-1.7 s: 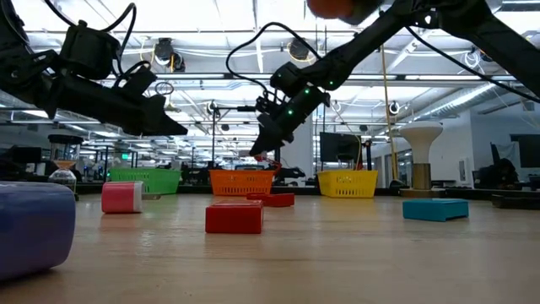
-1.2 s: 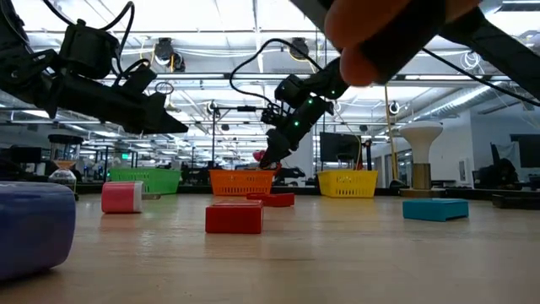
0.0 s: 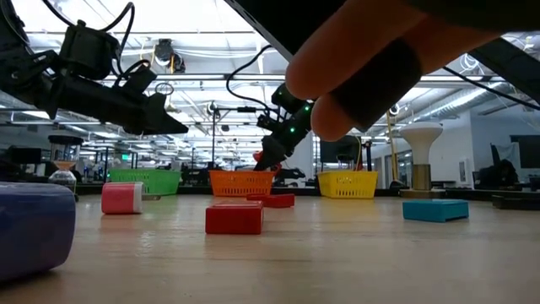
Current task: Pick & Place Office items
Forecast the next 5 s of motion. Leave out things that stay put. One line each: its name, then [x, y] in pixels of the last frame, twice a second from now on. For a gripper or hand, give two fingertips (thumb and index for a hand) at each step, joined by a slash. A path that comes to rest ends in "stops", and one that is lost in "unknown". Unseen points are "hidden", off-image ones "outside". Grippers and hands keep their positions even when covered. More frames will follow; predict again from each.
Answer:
human hand: [294, 85]/[325, 132] [292, 74]/[325, 127] outside outside outside outside outside outside outside outside outside
robot's left gripper: [189, 129]/[190, 129] [189, 129]/[190, 129] [189, 129]/[190, 129] [189, 130]/[190, 130] [192, 131]/[193, 131] [198, 125]/[198, 125] [203, 112]/[203, 111] [196, 98]/[196, 98] [144, 95]/[138, 93] [73, 61]/[70, 60] [20, 24]/[2, 15]
robot's right gripper: [256, 170]/[260, 169] [256, 170]/[260, 169] [257, 171]/[261, 169] [259, 144]/[263, 143] [295, 122]/[296, 122] [334, 110]/[334, 110] [345, 93]/[345, 93] [350, 98]/[350, 98] stops

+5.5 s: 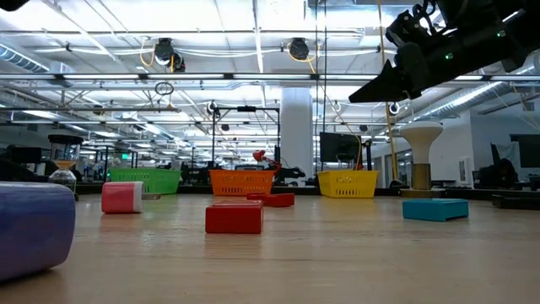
pink hourglass: hidden hidden hidden hidden hidden hidden [0, 106] [142, 80] [239, 118] [253, 144] [267, 169]
robot's left gripper: outside outside outside outside outside outside outside [183, 58]/[169, 50] [246, 116]/[246, 114] [264, 147]/[265, 144] [266, 157]/[268, 153]

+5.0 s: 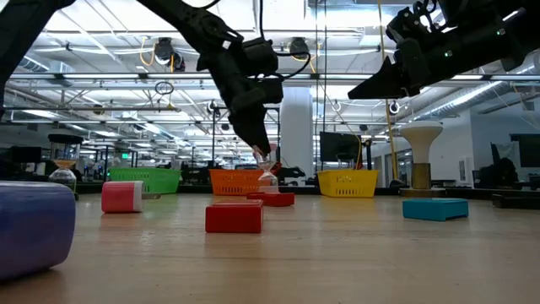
pink hourglass: [267, 169] [267, 169] [267, 170] [267, 170] [267, 170] [267, 170] [267, 170] [267, 170] [267, 170] [267, 170] [279, 165]
robot's left gripper: [266, 157]/[268, 153] [263, 145]/[266, 141] [249, 99]/[247, 90] [231, 99]/[229, 95] [216, 104]/[216, 103] [189, 104]/[189, 104] stops
robot's right gripper: [348, 93]/[348, 93] [348, 93]/[348, 93] [348, 93]/[348, 93] [348, 93]/[348, 93] [348, 93]/[348, 93] [348, 93]/[348, 93] [328, 77]/[328, 77] [288, 113]/[293, 116] [269, 127]/[282, 133] [253, 143]/[267, 146] [259, 167]/[271, 166]

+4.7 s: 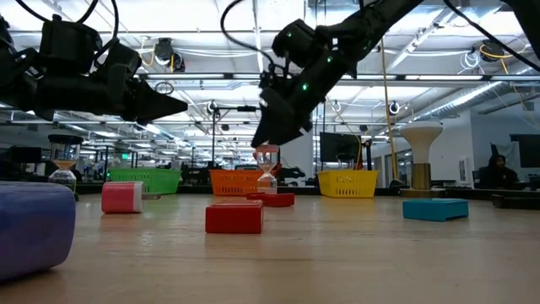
pink hourglass: [267, 170] [287, 162] [307, 155] [327, 148] [330, 156] [334, 164] [337, 172] stops
robot's left gripper: [189, 106]/[189, 105] [189, 106]/[189, 105] [189, 106]/[189, 105] [189, 106]/[189, 105] [189, 106]/[189, 105] [189, 106]/[189, 105] [189, 106]/[189, 105] [189, 106]/[189, 105] [196, 95]/[195, 94] [217, 120]/[217, 120] [251, 148]/[251, 148]
robot's right gripper: [253, 149]/[267, 152] [256, 164]/[266, 164] [269, 135]/[278, 136] [317, 137]/[328, 136] [329, 156]/[340, 156] [326, 161]/[338, 160] [326, 161]/[339, 160] [325, 138]/[338, 138] [340, 120]/[342, 120] [347, 127]/[347, 127] [358, 127]/[358, 127]

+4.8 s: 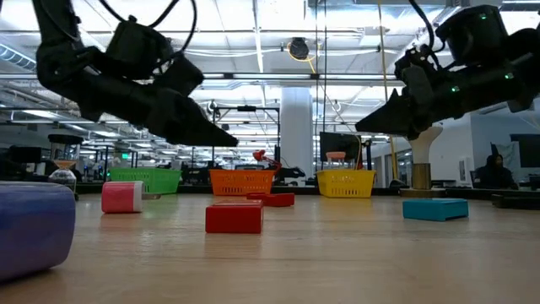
flat red plastic piece: [271, 200] [271, 200] [270, 200] [266, 199] [247, 197] [228, 195] [220, 195] stops
robot's left gripper: [240, 142]/[240, 142] [261, 156]/[260, 158] [283, 186]/[272, 199] [276, 202]/[271, 209] [247, 192]/[248, 194] [232, 190]/[230, 200] [225, 181]/[222, 186] [225, 191]/[221, 196] [228, 189]/[224, 195] [221, 195]/[216, 201] [219, 198]/[215, 202]

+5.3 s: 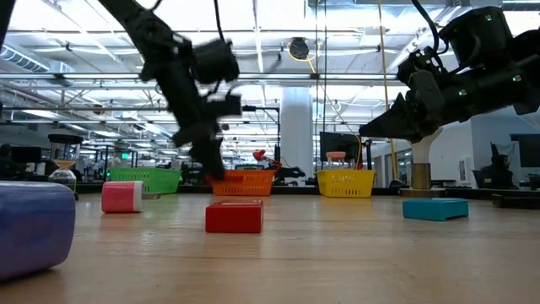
flat red plastic piece: [224, 179] [242, 140] [247, 158] [250, 169] hidden hidden hidden hidden hidden hidden hidden
pink and white charger plug: [123, 198] [123, 198] [123, 198] [123, 198] [123, 198] [123, 198] [123, 198] [123, 198] [125, 198] [126, 198] [139, 188]
robot's left gripper: [227, 176]/[225, 179] [241, 142]/[246, 143] [251, 171]/[252, 172] [248, 169]/[250, 172] [238, 134]/[238, 134] [232, 106]/[232, 106] [203, 128]/[201, 127] [126, 151]/[107, 141] [127, 185]/[115, 187] [130, 208]/[120, 213] [152, 194]/[144, 199]

